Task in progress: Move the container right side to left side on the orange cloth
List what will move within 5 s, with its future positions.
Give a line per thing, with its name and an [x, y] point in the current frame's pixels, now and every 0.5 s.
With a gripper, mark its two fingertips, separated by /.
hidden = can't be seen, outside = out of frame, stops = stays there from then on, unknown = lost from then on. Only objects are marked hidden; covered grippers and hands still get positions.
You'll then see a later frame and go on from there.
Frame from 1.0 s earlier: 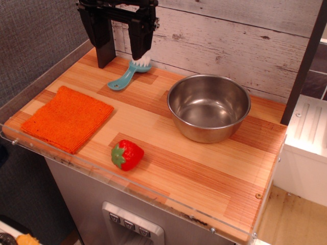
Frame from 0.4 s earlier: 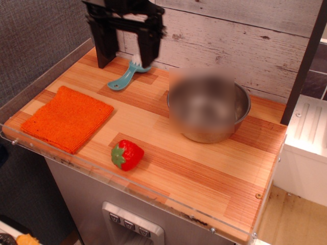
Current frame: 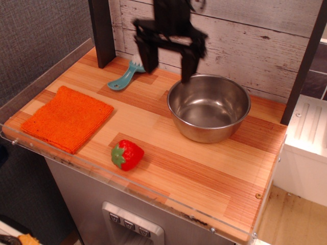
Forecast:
stainless steel bowl: [208, 108] [208, 108] [209, 108] [210, 108] [177, 93] [135, 73] [90, 67] [53, 80] [60, 97] [55, 103] [54, 105]
black robot gripper: [150, 72]/[185, 82] [153, 83]/[186, 96] [157, 95]/[184, 108] [162, 109]/[179, 115] [131, 94]/[144, 99] [91, 72]/[102, 76] [49, 66]/[58, 69] [15, 81]/[23, 85] [21, 95]/[30, 99] [14, 95]/[37, 97] [6, 54]/[45, 61]

